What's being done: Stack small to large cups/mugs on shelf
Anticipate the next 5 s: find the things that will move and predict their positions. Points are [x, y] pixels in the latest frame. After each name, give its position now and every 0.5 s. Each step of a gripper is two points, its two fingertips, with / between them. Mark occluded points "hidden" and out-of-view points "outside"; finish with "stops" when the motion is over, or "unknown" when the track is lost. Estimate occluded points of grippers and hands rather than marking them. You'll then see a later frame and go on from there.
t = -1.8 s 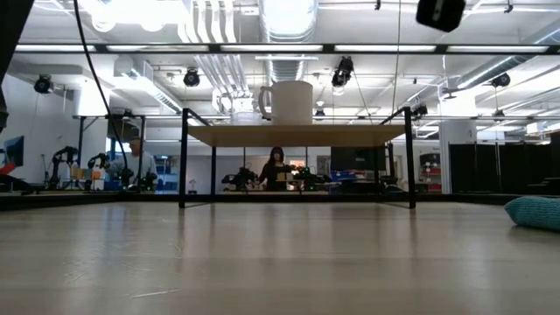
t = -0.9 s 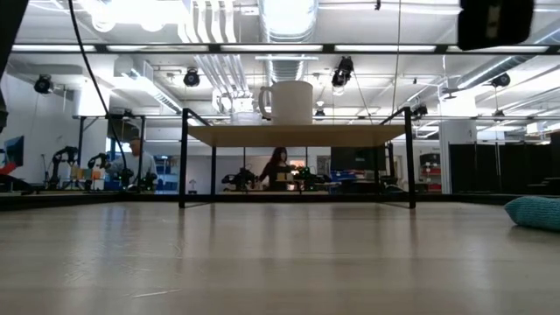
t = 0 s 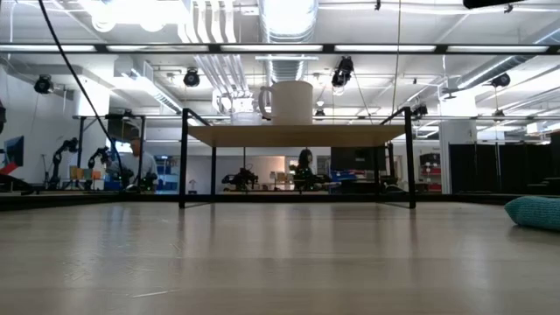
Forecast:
green plastic cup: hidden hidden hidden hidden hidden [458, 39] [368, 43] [373, 68] [374, 80] [371, 85] [366, 89]
robot's left gripper: outside outside outside outside outside outside outside outside [322, 12]/[326, 10] outside outside
robot's right gripper: outside outside outside outside outside [416, 18]/[416, 18] [374, 38]/[374, 38] [377, 63]/[377, 63] [379, 71]/[379, 71] [374, 75]/[374, 75] [370, 84]/[370, 84]

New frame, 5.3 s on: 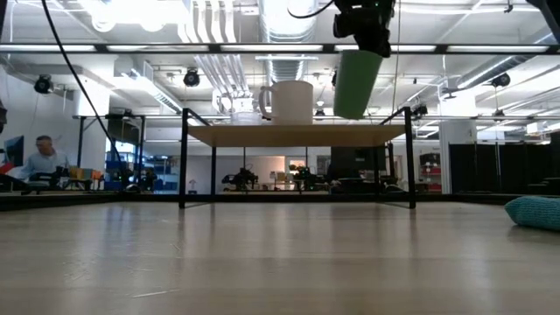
green plastic cup: [356, 84] [354, 90] [354, 90] [354, 90] [354, 93] [355, 94] [355, 94] [351, 95] stops
robot's right gripper: [360, 77]/[360, 77] [358, 83]/[358, 83] [358, 83]/[358, 83] [359, 83]/[359, 83] [359, 86]/[359, 86] [359, 88]/[359, 88] [360, 89]/[361, 90] [360, 87]/[361, 89] [347, 54]/[349, 57] outside/[338, 0] outside

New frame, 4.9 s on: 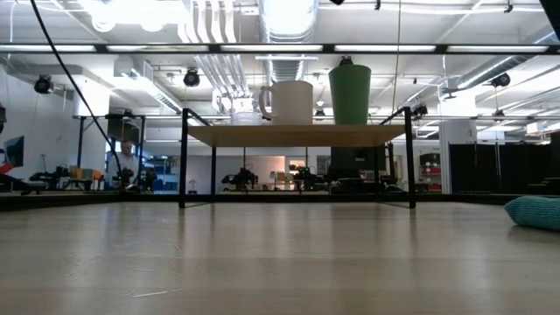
robot's right gripper: outside [270, 31]/[270, 31] [257, 69]/[257, 69] [259, 75]/[259, 75] [266, 82]/[267, 82] [273, 86]/[273, 86] [276, 88]/[276, 88] [277, 32]/[277, 32] outside outside outside

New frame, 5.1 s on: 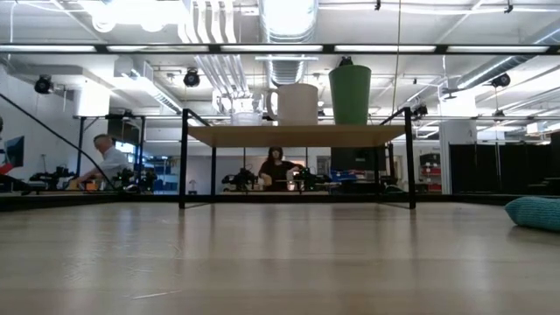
robot's left gripper: outside outside outside outside outside [138, 7]/outside [142, 18]/[137, 8] [142, 29]/[137, 18] [146, 62]/[143, 53] [145, 77]/[143, 68] [145, 77]/[143, 67]
robot's right gripper: outside outside outside outside outside [455, 18]/[455, 18] [455, 17]/[455, 17] [453, 22]/[453, 22] [451, 31]/[451, 31] [443, 68]/[443, 69] [443, 80]/[443, 80]

